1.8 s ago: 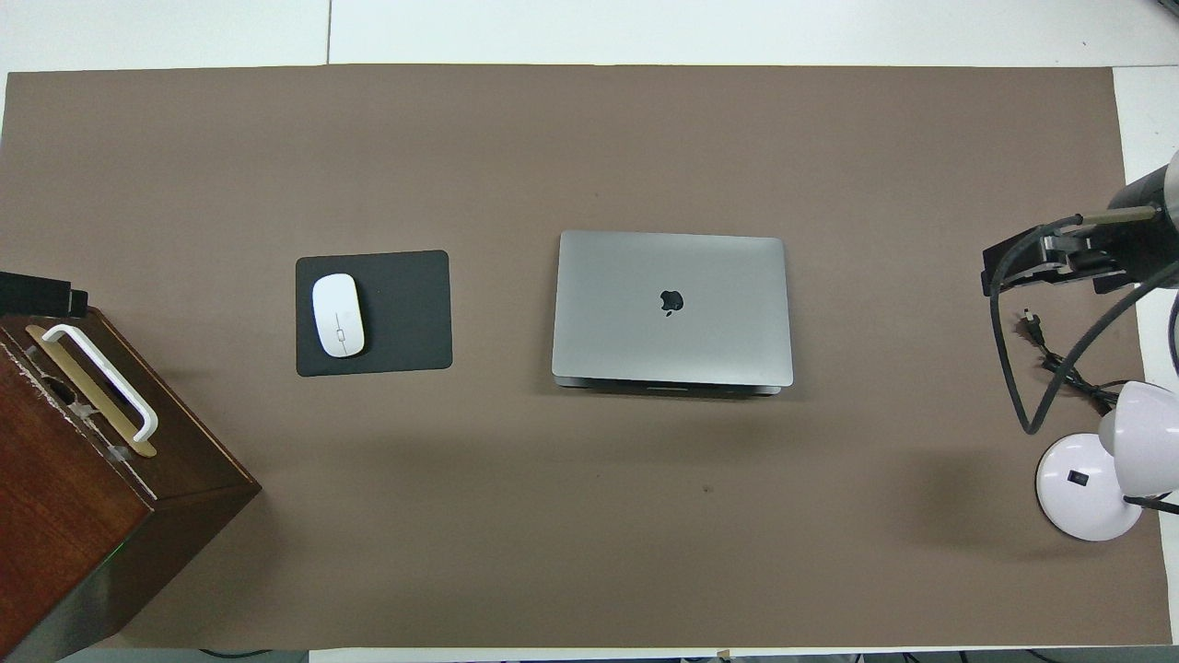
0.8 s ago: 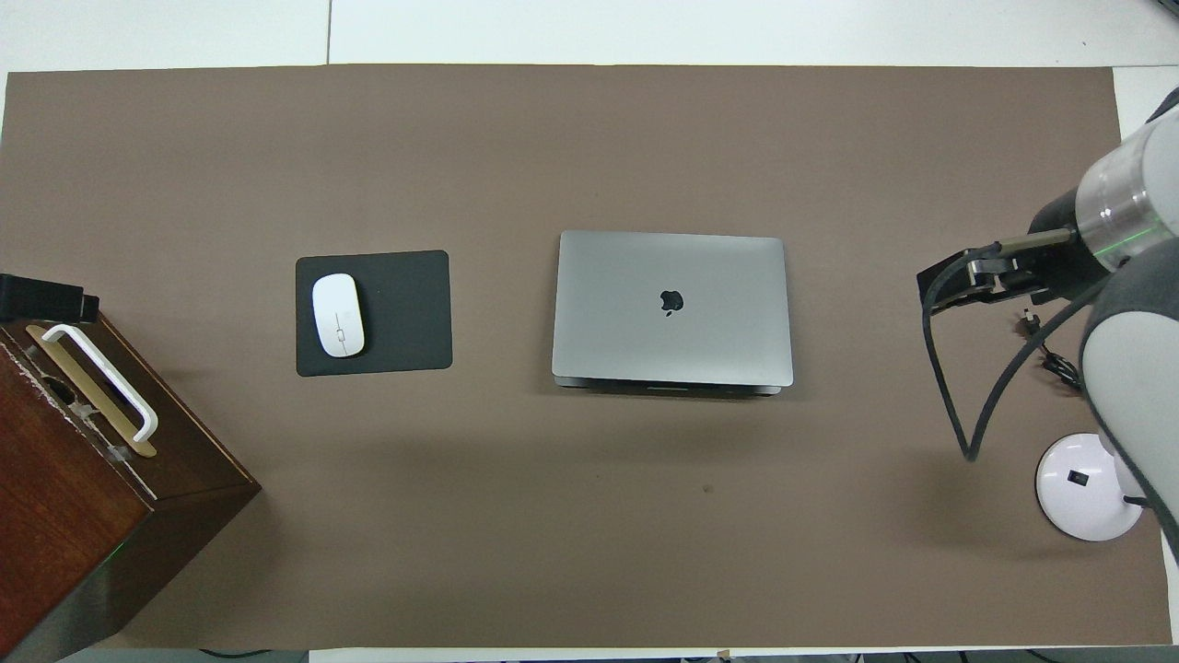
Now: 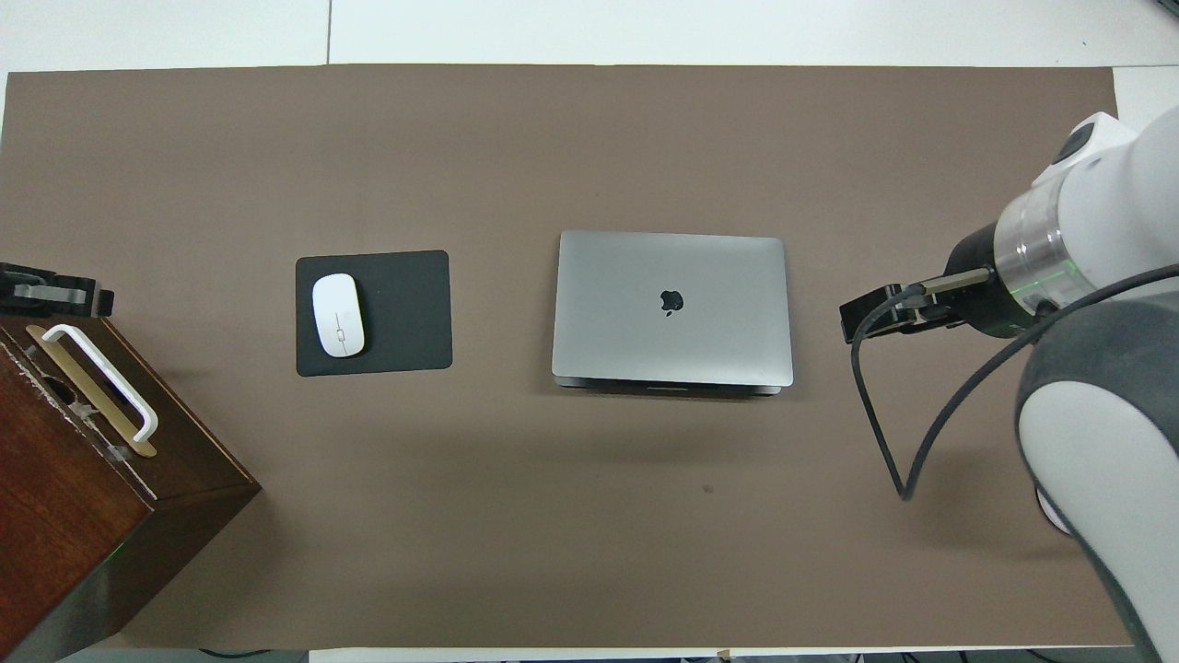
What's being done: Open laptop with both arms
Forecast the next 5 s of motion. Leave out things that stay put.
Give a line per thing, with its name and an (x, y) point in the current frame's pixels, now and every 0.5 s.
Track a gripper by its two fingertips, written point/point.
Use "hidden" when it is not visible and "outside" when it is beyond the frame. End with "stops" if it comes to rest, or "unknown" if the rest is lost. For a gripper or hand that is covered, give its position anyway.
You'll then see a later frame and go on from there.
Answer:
robot's left gripper: (103, 302)/(86, 301) (130, 298)/(129, 298) (272, 357)/(271, 357) (349, 375)/(348, 375) (444, 361)/(443, 361) (493, 370)/(493, 370) (543, 407)/(543, 407) (563, 398)/(562, 398) (567, 383)/(566, 383) (564, 368)/(563, 368) (566, 363)/(565, 363)
robot's right gripper: (943, 316)/(851, 331) (877, 341)/(794, 360) (837, 379)/(768, 379) (820, 399)/(752, 392) (811, 409)/(743, 398) (797, 415)/(725, 403) (774, 419)/(707, 400) (760, 416)/(698, 389) (761, 398)/(693, 382) (737, 383)/(667, 401) (742, 337)/(681, 376)

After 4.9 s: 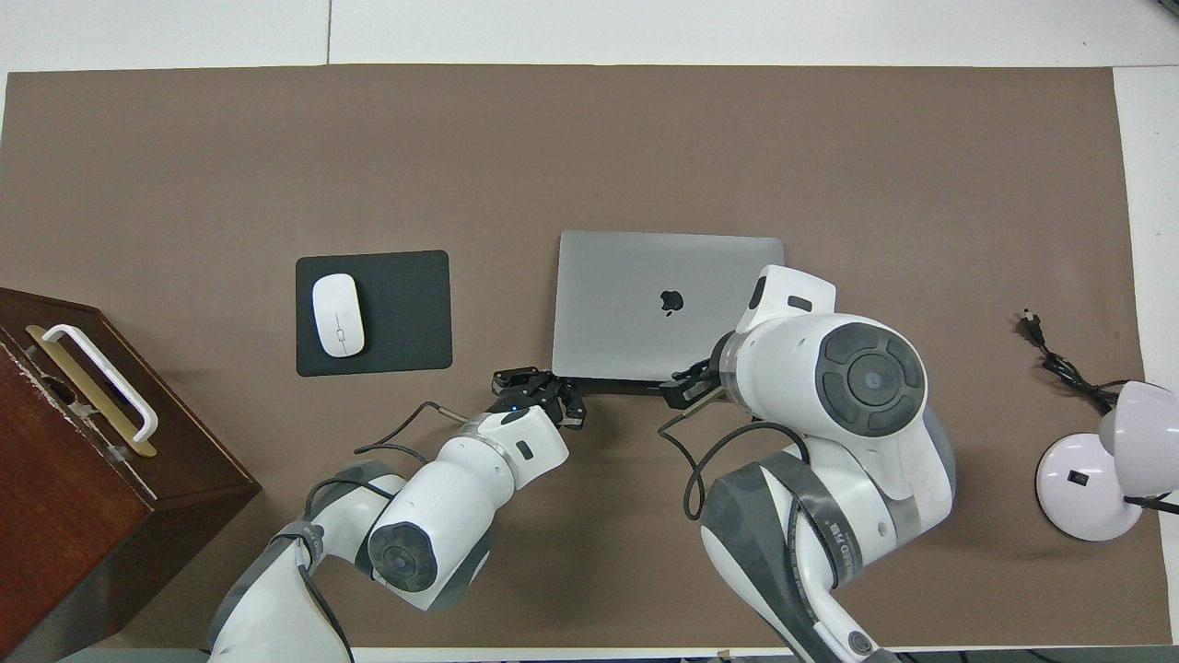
robot's right gripper: (745, 344)/(681, 378) (721, 335)/(668, 384) (717, 326)/(671, 376) (719, 328)/(673, 379) (728, 330)/(681, 381) (730, 342)/(683, 391) (723, 341)/(677, 390) (713, 337)/(668, 386) (704, 326)/(663, 379) (706, 303)/(668, 358) (711, 273)/(671, 330)

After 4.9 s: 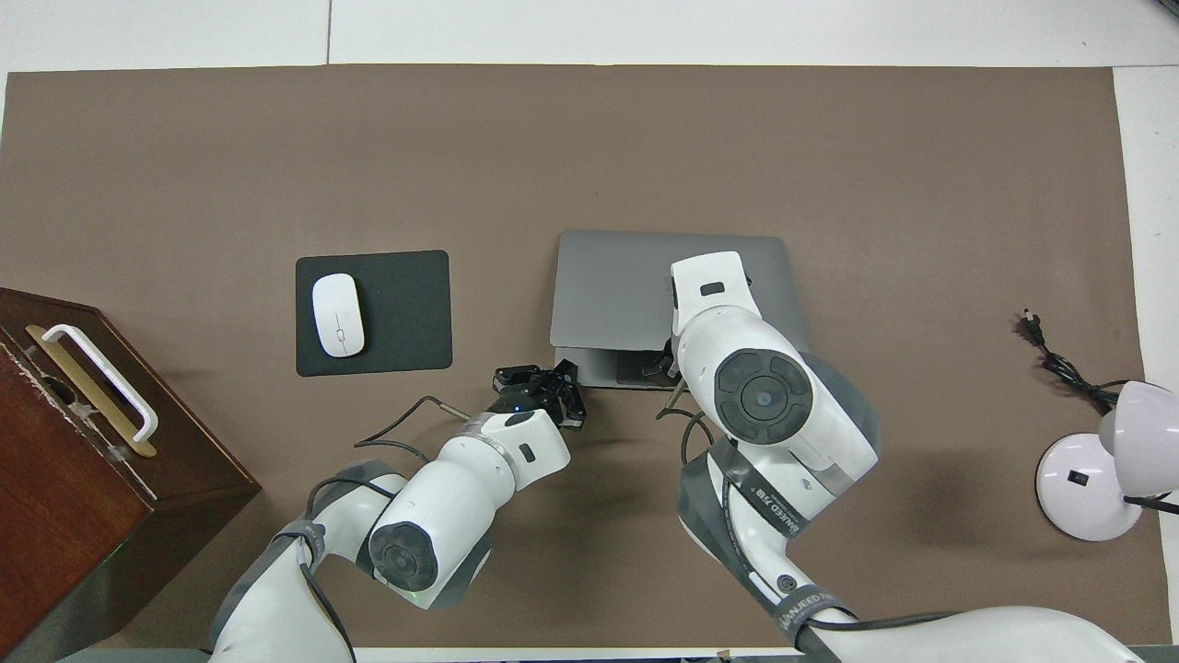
silver laptop: (676, 313) (678, 312) (677, 311) (674, 311) (674, 298) stops
robot's left gripper: (567, 363)/(566, 362) (567, 363)/(566, 362) (567, 363)/(566, 362) (567, 363)/(566, 362) (567, 363)/(566, 362) (567, 363)/(566, 362) (567, 363)/(566, 362) (567, 363)/(566, 362) (565, 354)/(564, 354) (549, 320)/(549, 320) (491, 309)/(490, 309)
robot's right gripper: (710, 280)/(670, 337) (720, 242)/(677, 301) (739, 203)/(694, 265) (750, 176)/(704, 241) (758, 151)/(713, 217) (770, 134)/(724, 201) (769, 133)/(724, 200) (774, 141)/(728, 209) (790, 158)/(736, 224) (839, 197)/(777, 260) (942, 257)/(864, 308)

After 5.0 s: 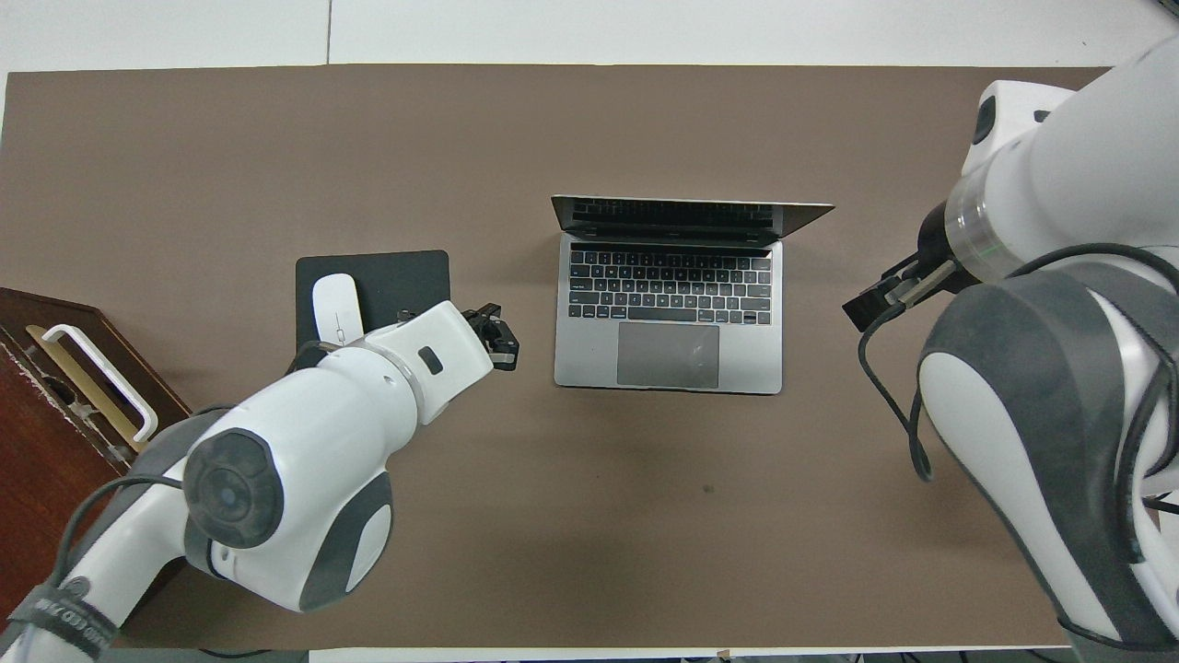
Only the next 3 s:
robot's left gripper: (493, 309)/(492, 309) (372, 311)/(331, 301) (190, 334)/(95, 321) (53, 326)/outside (49, 319)/outside (125, 328)/(21, 322) (111, 331)/(4, 324)
robot's right gripper: (940, 255)/(863, 307) (1001, 317)/(908, 350) (1111, 318)/(1011, 329) (1131, 297)/(1030, 305) stops

